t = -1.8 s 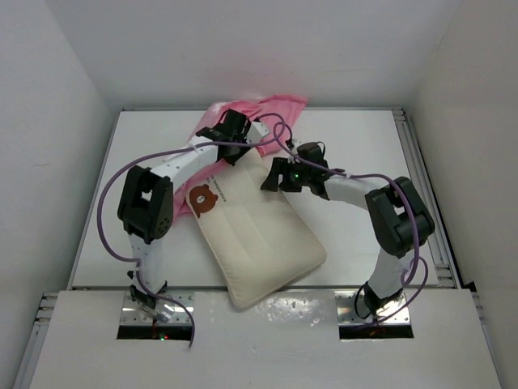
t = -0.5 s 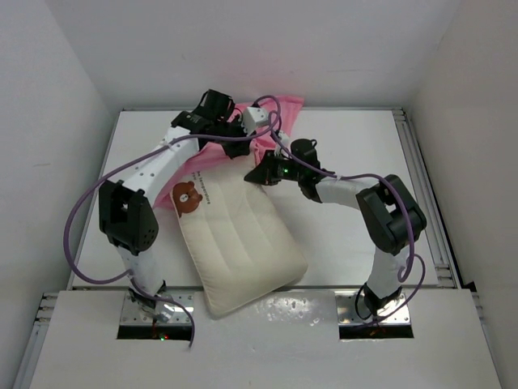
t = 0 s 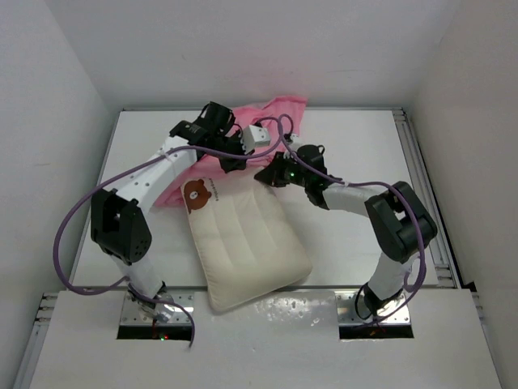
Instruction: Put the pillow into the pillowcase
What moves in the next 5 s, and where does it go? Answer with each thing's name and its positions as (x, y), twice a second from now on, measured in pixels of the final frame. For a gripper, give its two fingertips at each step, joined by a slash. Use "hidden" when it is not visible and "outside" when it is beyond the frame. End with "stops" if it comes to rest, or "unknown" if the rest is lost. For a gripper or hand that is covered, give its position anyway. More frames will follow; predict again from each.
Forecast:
cream pillow with bear print: (244, 234) (252, 232) (259, 229) (258, 229) (253, 221) (270, 185) (287, 209) (293, 213) (291, 214) (292, 209) (309, 183)
pink pillowcase: (233, 149) (245, 147) (255, 146) (261, 146) (261, 143) (255, 134) (254, 144) (253, 152) (251, 155) (252, 153) (264, 141)
robot's left gripper: (246, 168)/(246, 169) (217, 152)/(233, 175) (175, 177)/(193, 192) (182, 187)/(183, 188) (189, 189)/(190, 190) (200, 157)/(201, 158) (229, 157)/(230, 158) (200, 185)/(207, 197) (253, 142)/(263, 167) (265, 153)/(273, 169) (282, 129)/(283, 130)
robot's right gripper: (257, 175)/(258, 175) (270, 162)/(293, 165) (257, 187)/(284, 179) (214, 224)/(237, 206) (222, 204)/(223, 203) (253, 130)/(254, 130) (242, 115)/(242, 115) (285, 154)/(309, 159) (305, 178)/(326, 181) (298, 188)/(300, 188) (317, 157)/(317, 157)

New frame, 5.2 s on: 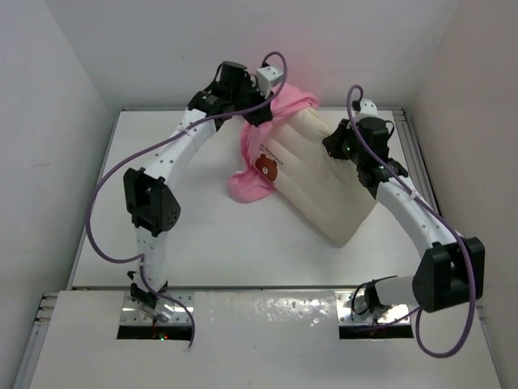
cream pillow with bear print: (316, 172) (307, 199) (301, 211) (304, 214) (308, 219) (308, 219) (308, 219) (290, 217) (285, 203) (313, 199) (322, 199)
pink pillowcase: (270, 136) (267, 148) (269, 148) (269, 148) (268, 149) (267, 150) (267, 150) (267, 145) (262, 142) (249, 158) (245, 171)
robot's left gripper: (274, 118)/(275, 119) (257, 127)/(273, 141) (232, 133)/(252, 144) (239, 148)/(239, 149) (221, 171)/(222, 172) (216, 162)/(220, 164) (201, 202)/(218, 211) (221, 207)/(222, 208) (237, 167)/(238, 168) (239, 177)/(239, 178) (242, 160)/(252, 184)
robot's right gripper: (324, 140)/(325, 140) (321, 162)/(321, 162) (320, 176)/(321, 177) (328, 185)/(329, 186) (324, 185)/(339, 195) (303, 173)/(307, 172) (266, 225)/(289, 208) (264, 210)/(265, 209) (262, 136)/(263, 136) (254, 133)/(255, 133) (296, 147)/(320, 153)

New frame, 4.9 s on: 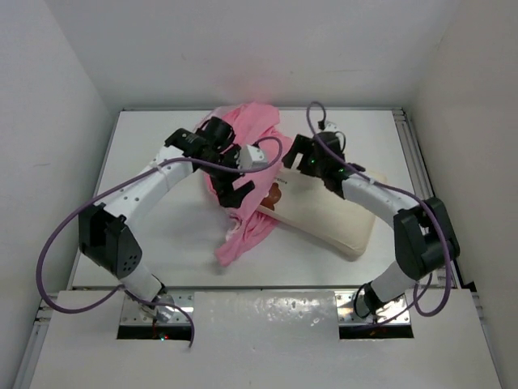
cream pillow with bear print: (322, 199) (322, 199) (308, 209) (281, 228) (274, 235) (277, 208) (281, 196) (282, 201) (282, 201) (280, 201) (276, 188)
pink pillowcase: (246, 170) (241, 172) (235, 170) (233, 161) (235, 162) (248, 151) (304, 146) (300, 146) (301, 145) (301, 146) (282, 139)
robot's left gripper: (232, 181)/(240, 207) (269, 144)/(284, 166) (280, 148)/(281, 149) (289, 148)/(289, 149) (287, 157)/(288, 159) (299, 153)/(299, 154) (293, 166)/(297, 174) (231, 130)/(251, 146) (216, 160)/(233, 177) (229, 184)/(230, 185) (230, 181)/(231, 182)
robot's right gripper: (284, 159)/(306, 166) (321, 156)/(344, 161) (316, 176)/(318, 176) (292, 182)/(309, 183) (285, 204)/(285, 204) (290, 159)/(291, 160) (310, 163)/(311, 164) (322, 169)/(342, 180) (276, 179)/(304, 172) (244, 200)/(271, 195) (249, 187)/(249, 187)

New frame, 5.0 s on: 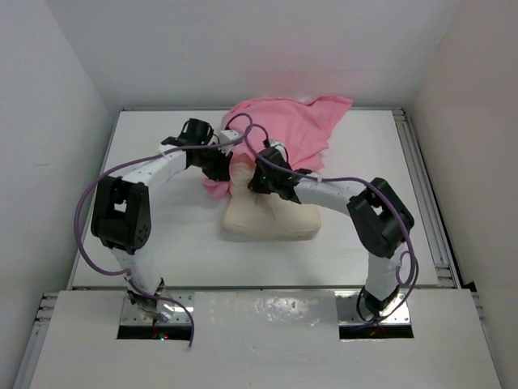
cream pillow with bear print: (276, 186) (290, 156) (290, 188) (281, 202) (280, 203) (280, 203) (272, 192) (280, 166) (282, 152) (268, 158) (257, 154)
pink pillowcase: (280, 138) (277, 139) (265, 150) (262, 152) (259, 156) (259, 156) (252, 151) (262, 155) (276, 168) (260, 155) (249, 148)
robot's left gripper: (230, 179)/(231, 180) (249, 161)/(250, 162) (249, 179)/(249, 180) (226, 192)/(233, 206) (261, 152)/(270, 173) (272, 159)/(272, 160) (281, 163)/(282, 164) (284, 135)/(285, 137) (294, 113)/(295, 115) (287, 121)/(288, 123) (273, 115)/(274, 116)
robot's right gripper: (252, 183)/(252, 184) (277, 126)/(278, 126) (262, 142)/(272, 146) (298, 168)/(323, 172) (325, 202)/(346, 217) (306, 231)/(318, 252) (294, 213)/(295, 214) (307, 161)/(307, 162) (297, 120)/(297, 120) (282, 148)/(283, 149) (267, 150)/(281, 153)

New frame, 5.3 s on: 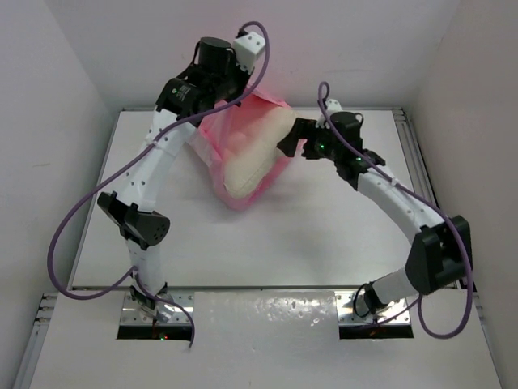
cream pillow with bear print: (251, 151) (235, 157) (233, 157) (235, 158) (234, 159) (226, 155) (249, 146) (262, 144) (255, 144) (266, 147) (271, 153)
pink pillowcase: (243, 144) (236, 152) (233, 151) (235, 152) (234, 151) (231, 146) (259, 137) (275, 130) (269, 131) (278, 141) (283, 146)
robot's left gripper: (245, 87)/(246, 87) (238, 78)/(240, 79) (236, 77)/(237, 78) (235, 78)/(237, 79) (236, 82)/(237, 83) (230, 82)/(231, 83) (206, 55)/(237, 74) (207, 50)/(229, 69) (210, 41)/(241, 74) (256, 64)/(276, 92) (263, 86)/(264, 87)
robot's right gripper: (280, 144)/(303, 145) (298, 157)/(316, 162) (283, 176)/(299, 170) (294, 166)/(307, 160) (278, 166)/(295, 158) (270, 165)/(271, 165) (277, 63)/(277, 63) (289, 22)/(290, 22) (267, 22)/(267, 22) (248, 55)/(249, 55) (253, 51)/(272, 52)

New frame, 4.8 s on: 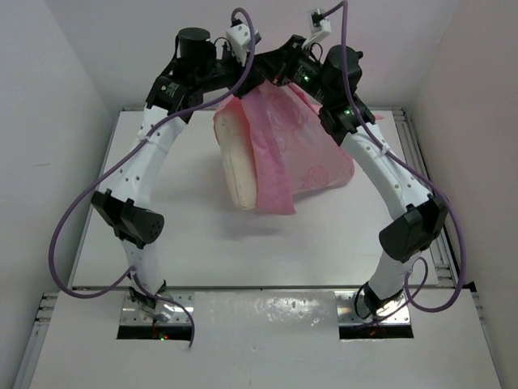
cream pillow with bear print: (272, 150) (269, 158) (253, 154) (251, 154) (222, 121) (204, 132) (194, 136) (216, 126) (291, 132) (285, 143) (246, 174)
pink pillowcase: (283, 146) (282, 146) (269, 142) (267, 141) (225, 106) (211, 113) (199, 121) (221, 107) (289, 111) (281, 131) (236, 171)
robot's left gripper: (265, 79)/(267, 80) (241, 82)/(243, 82) (224, 77)/(226, 78) (223, 76)/(224, 77) (167, 46)/(169, 46) outside outside outside outside/(258, 0) (188, 60)/(189, 60) (116, 114)/(134, 109)
robot's right gripper: (250, 57)/(251, 57) (277, 68)/(302, 66) (264, 220)/(282, 203) (244, 213)/(263, 201) (277, 126)/(277, 126) (329, 45)/(329, 45) (300, 55)/(301, 54) (343, 50)/(344, 50) (463, 21)/(464, 21) (293, 91)/(293, 91) (163, 204)/(174, 192)

